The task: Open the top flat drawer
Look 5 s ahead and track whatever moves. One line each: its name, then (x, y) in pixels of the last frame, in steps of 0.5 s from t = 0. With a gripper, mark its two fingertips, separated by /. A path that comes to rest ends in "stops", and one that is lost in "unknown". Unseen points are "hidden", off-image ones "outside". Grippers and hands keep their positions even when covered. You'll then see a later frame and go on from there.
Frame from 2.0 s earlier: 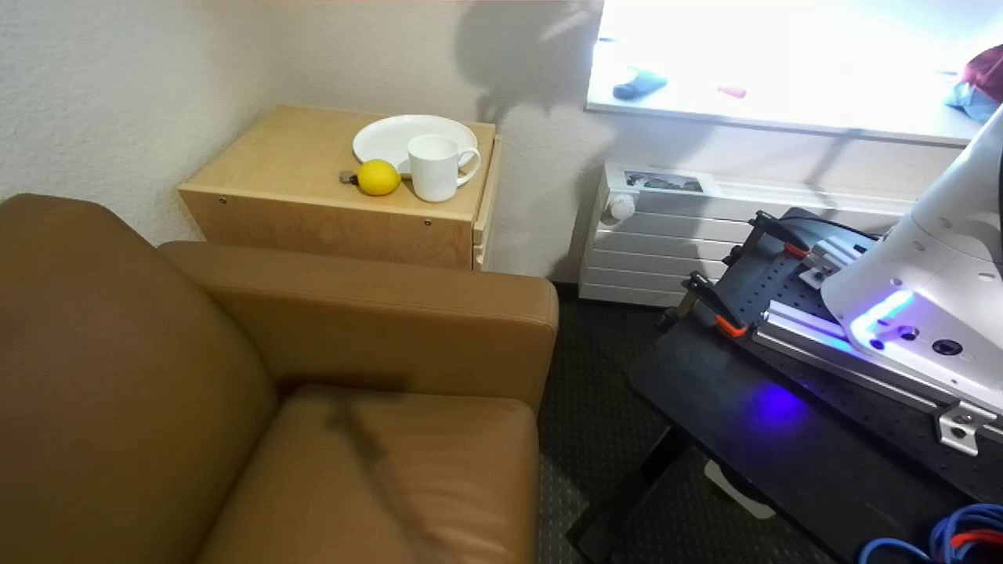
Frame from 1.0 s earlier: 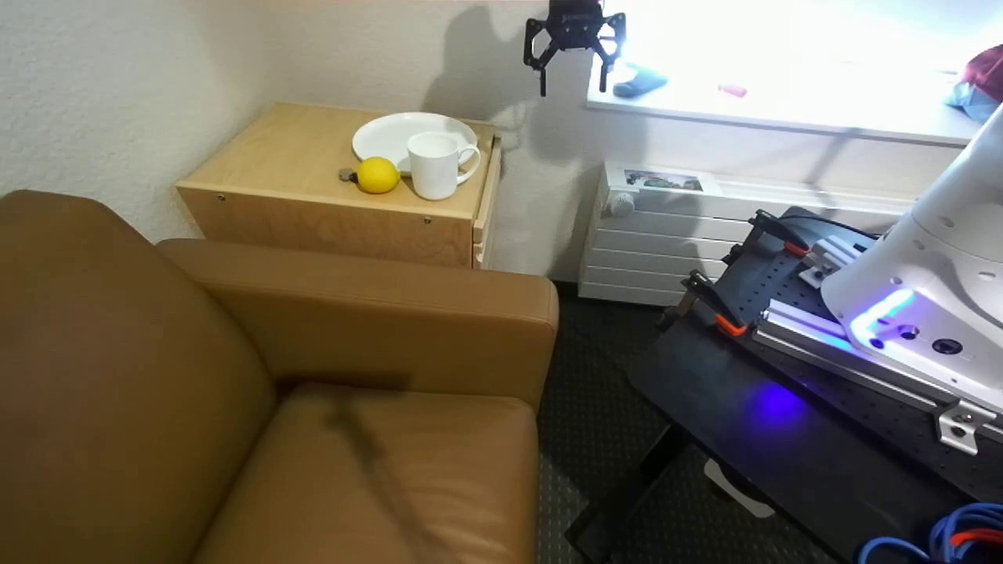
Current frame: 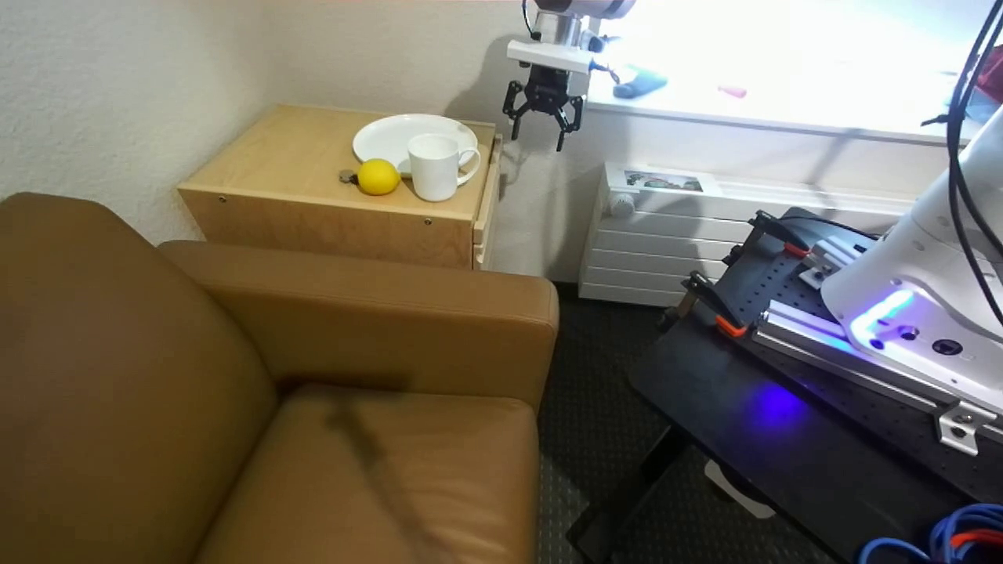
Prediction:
gripper: (557, 151)/(516, 141) (543, 151)/(503, 139) (521, 162)/(485, 145) (552, 170)/(515, 160) (540, 178)/(503, 167) (532, 185)/(495, 174) stops

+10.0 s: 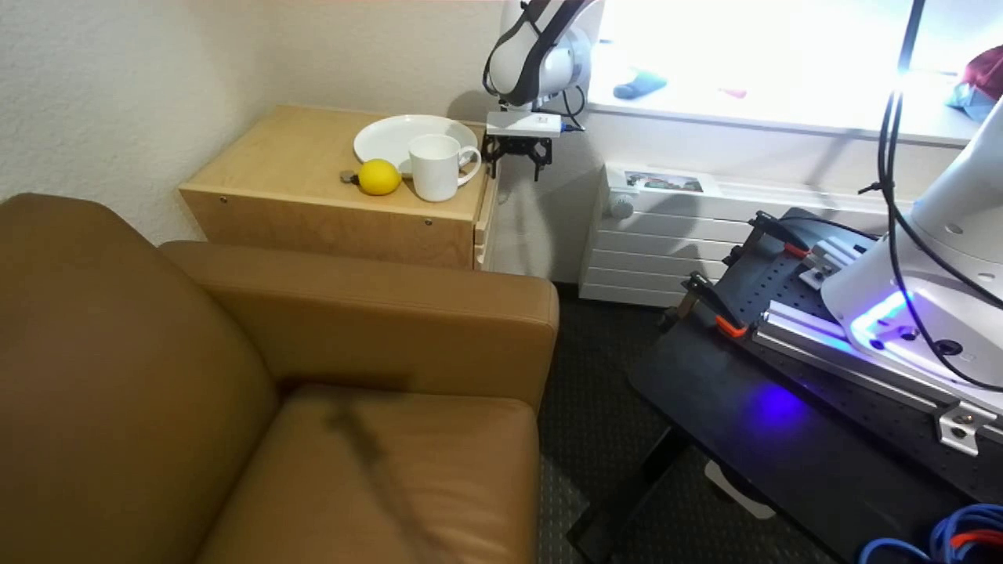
flat wooden drawer: (489, 186) (502, 189) (516, 191) (517, 191) (517, 191) (517, 191) (517, 191) (517, 191) (522, 192) (534, 194) (546, 195)
gripper: (533, 179)/(496, 177) (574, 170)/(536, 175) (615, 159)/(579, 164) (610, 114)/(571, 115) (593, 129)/(554, 131) (590, 136)/(551, 138) (565, 180)/(526, 186) (567, 183)/(529, 190) (583, 184)/(544, 191) (608, 183)/(568, 191) (635, 182)/(595, 192)

